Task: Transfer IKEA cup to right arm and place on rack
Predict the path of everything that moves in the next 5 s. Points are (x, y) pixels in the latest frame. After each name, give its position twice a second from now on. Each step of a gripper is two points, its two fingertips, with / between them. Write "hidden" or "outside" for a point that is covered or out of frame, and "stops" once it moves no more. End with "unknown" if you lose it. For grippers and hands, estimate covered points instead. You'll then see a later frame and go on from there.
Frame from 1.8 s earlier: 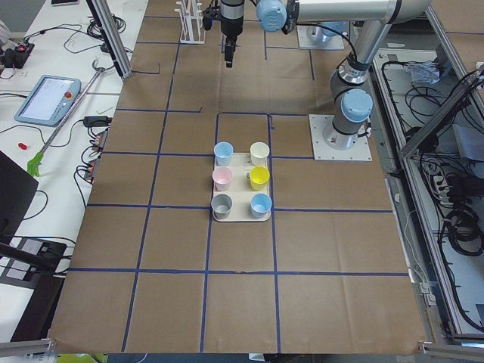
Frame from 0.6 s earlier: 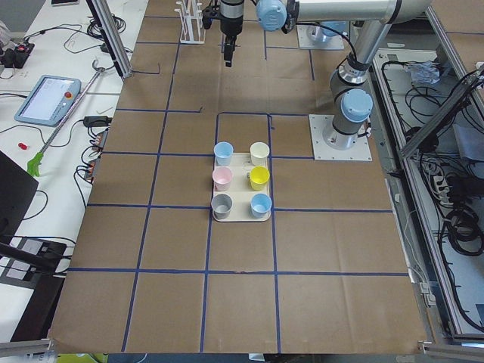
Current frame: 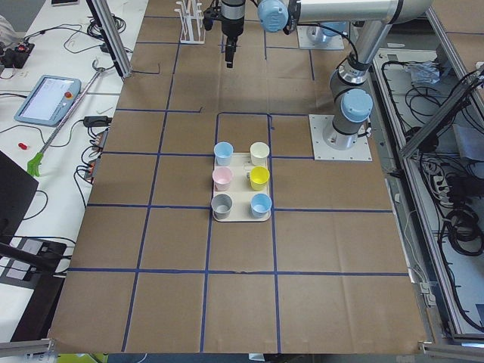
light blue cup: (223, 154) (223, 154) (223, 154) (223, 154) (223, 154) (223, 154) (223, 154) (223, 154) (225, 154) (224, 153) (214, 141)
robot's left gripper: (230, 68)/(233, 53) (229, 81)/(231, 65) (223, 104)/(225, 86) (214, 121)/(217, 103) (212, 139)/(214, 122) (219, 148)/(220, 131) (226, 151)/(227, 133) (229, 154)/(229, 137) (228, 152)/(228, 140) (225, 146)/(225, 145) (215, 139)/(215, 138)
robot's right gripper: outside outside outside outside outside outside (225, 3)/(231, 1) (222, 1)/(229, 6) outside/(227, 2) outside/(229, 2) outside/(230, 1)

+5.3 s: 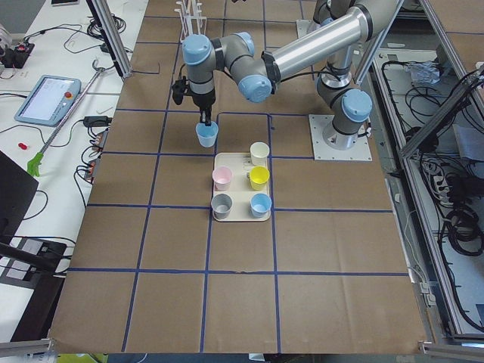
light blue cup: (207, 134) (191, 108) (175, 76) (170, 50) (188, 35) (201, 24) (204, 21) (207, 18) stops
robot's left gripper: (209, 125)/(209, 124) (194, 100)/(194, 99) (175, 68)/(175, 68) (174, 39)/(175, 39) (196, 29)/(196, 29) (214, 21)/(214, 21) (216, 18)/(217, 17) stops
robot's right gripper: outside/(233, 1) outside/(233, 1) outside/(233, 1) outside/(232, 2) outside/(231, 5) outside/(230, 8) outside/(230, 12) outside/(226, 15) outside/(221, 17) (205, 1)/(216, 18) (201, 6)/(213, 23)

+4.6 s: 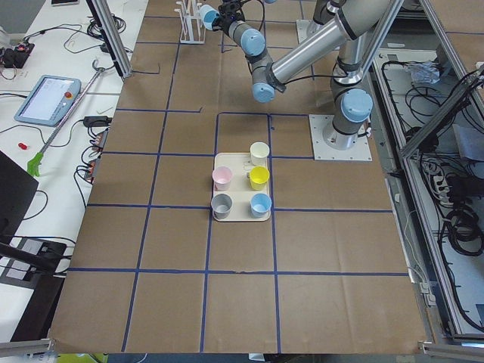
robot's left gripper: (218, 16)/(219, 16) (218, 16)/(219, 16) (218, 16)/(219, 15) (218, 15)/(219, 15) (216, 15)/(220, 14) (209, 19)/(227, 12) (200, 30)/(218, 20) (183, 45)/(200, 32) (163, 55)/(175, 39) (177, 64)/(185, 48) (215, 69)/(218, 53)
robot's right gripper: (205, 1)/(216, 19) (201, 6)/(213, 23) (202, 8)/(213, 24) (202, 11)/(211, 24) (203, 12)/(211, 24) (203, 11)/(211, 23) (198, 7)/(205, 19) outside/(190, 2) outside outside outside

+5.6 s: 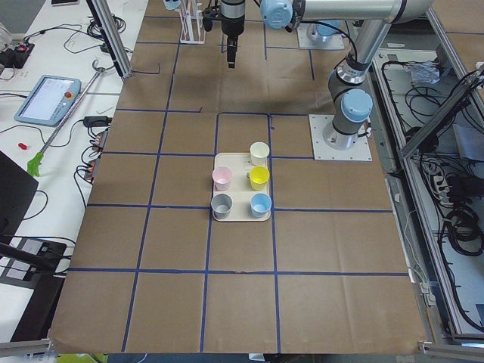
light blue cup: (172, 2) (175, 9) (179, 16) stops
cream cup: (259, 154) (259, 154) (259, 154) (259, 154) (259, 154) (259, 154) (259, 154) (259, 154) (255, 150) (249, 144) (238, 135)
robot's left gripper: (232, 68)/(233, 53) (245, 88)/(245, 72) (267, 117)/(266, 100) (272, 130)/(271, 112) (267, 140)/(267, 123) (265, 149)/(265, 133) (263, 152)/(263, 136) (262, 154)/(262, 138) (261, 150)/(261, 144) (254, 145)/(254, 145) (242, 126)/(242, 126)
robot's right gripper: outside (170, 5)/outside (171, 5)/outside outside outside outside outside/(208, 2) outside/(217, 7) stops

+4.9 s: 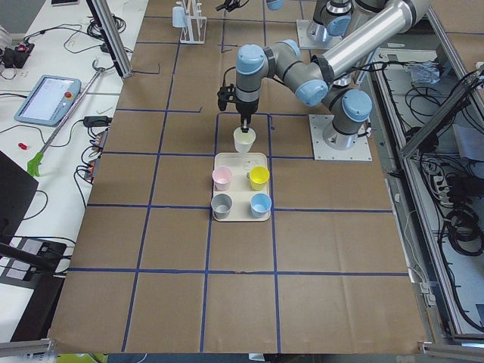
cream cup: (244, 140) (220, 120) (197, 97) (184, 63) (176, 32) (191, 25) (207, 24) (216, 23) stops
robot's left gripper: (245, 132)/(245, 132) (226, 111)/(226, 110) (197, 90)/(197, 89) (180, 53)/(180, 53) (184, 26)/(184, 26) (201, 24)/(202, 24) (216, 25)/(216, 25) (225, 22)/(226, 21) stops
robot's right gripper: outside/(217, 10) outside/(217, 9) outside/(217, 10) outside/(217, 9) outside/(223, 11) outside/(228, 12) outside/(228, 13) (219, 2)/(229, 20) (217, 4)/(228, 22) (214, 9)/(225, 27) (213, 13)/(225, 30)

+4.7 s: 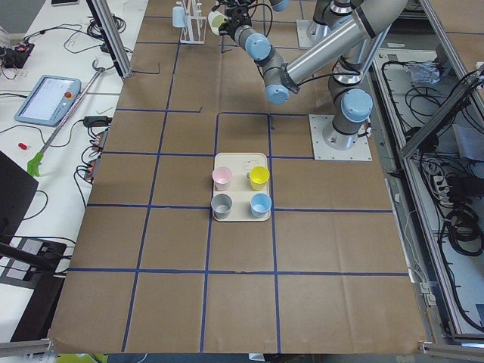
cream cup: (217, 23) (217, 23) (217, 23) (217, 23) (217, 23) (214, 20) (211, 18) (208, 16) hidden hidden hidden
robot's left gripper: (226, 21)/(227, 21) (226, 21)/(227, 21) (226, 21)/(227, 21) (226, 21)/(226, 21) (225, 20)/(226, 20) (219, 23)/(233, 16) (212, 29)/(231, 19) (202, 40)/(220, 29) (187, 62)/(202, 48) (179, 75)/(191, 60) (186, 75)/(195, 61)
robot's right gripper: (213, 12)/(225, 30) (212, 13)/(224, 30) (211, 13)/(222, 30) (210, 14)/(221, 30) (211, 16)/(219, 29) (211, 16)/(219, 29) (209, 14)/(217, 27) (200, 6)/(206, 16) outside/(201, 4) outside outside

